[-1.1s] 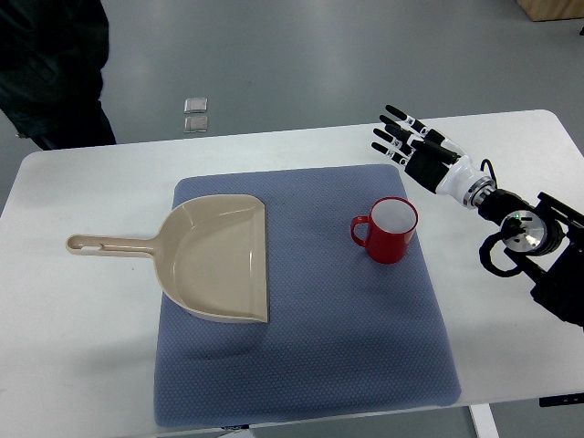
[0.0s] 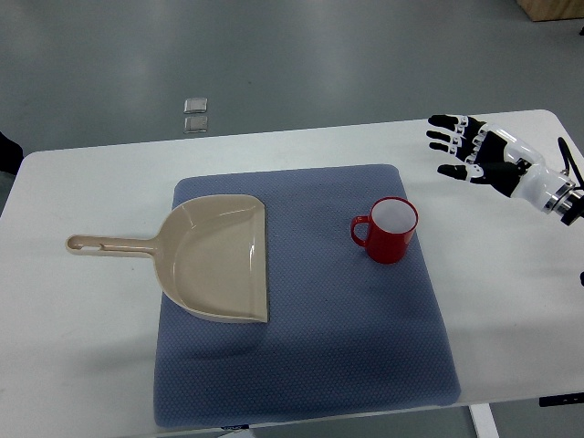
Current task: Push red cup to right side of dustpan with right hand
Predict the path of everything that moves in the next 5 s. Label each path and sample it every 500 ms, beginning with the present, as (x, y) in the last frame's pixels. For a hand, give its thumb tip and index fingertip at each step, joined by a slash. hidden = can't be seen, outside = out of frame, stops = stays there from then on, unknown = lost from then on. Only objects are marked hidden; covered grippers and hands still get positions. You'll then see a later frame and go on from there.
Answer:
red cup: (390, 230) (390, 230) (390, 230) (384, 232) (377, 235) (372, 237) (360, 241) (338, 246) (314, 251) (291, 257) (294, 259)
right robot hand: (439, 170)/(430, 120) (424, 202)/(413, 152) (410, 234)/(396, 184) (395, 245)/(380, 195) (379, 251)/(365, 201) (368, 252)/(356, 202) (347, 256)/(338, 205) (323, 262)/(314, 209) (299, 264)/(290, 211) (278, 267)/(270, 214) (307, 233)/(299, 182)

